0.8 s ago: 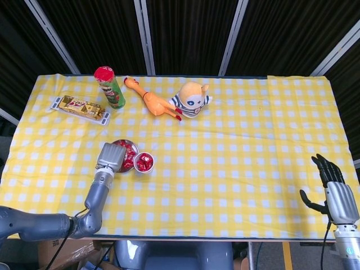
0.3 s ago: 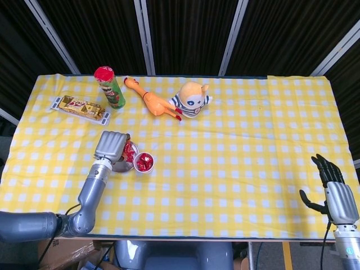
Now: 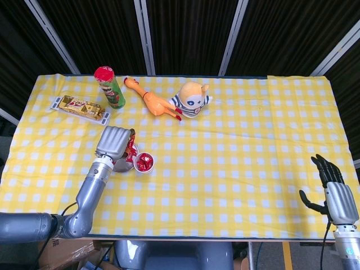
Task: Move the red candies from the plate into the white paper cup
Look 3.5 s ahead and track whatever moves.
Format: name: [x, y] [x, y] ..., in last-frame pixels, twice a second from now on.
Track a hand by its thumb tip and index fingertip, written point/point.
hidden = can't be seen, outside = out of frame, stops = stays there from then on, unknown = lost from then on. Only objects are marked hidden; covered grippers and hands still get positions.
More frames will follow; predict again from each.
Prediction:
red wrapped candy: [130, 144] [141, 147] [142, 157] [143, 161] stops
left robot hand: [128, 151]/[133, 137] [139, 155]/[144, 141] [139, 163]/[145, 151] [140, 167]/[145, 155] [138, 165]/[145, 149] [130, 160]/[137, 140] [111, 164]/[116, 137] [100, 171]/[103, 133]

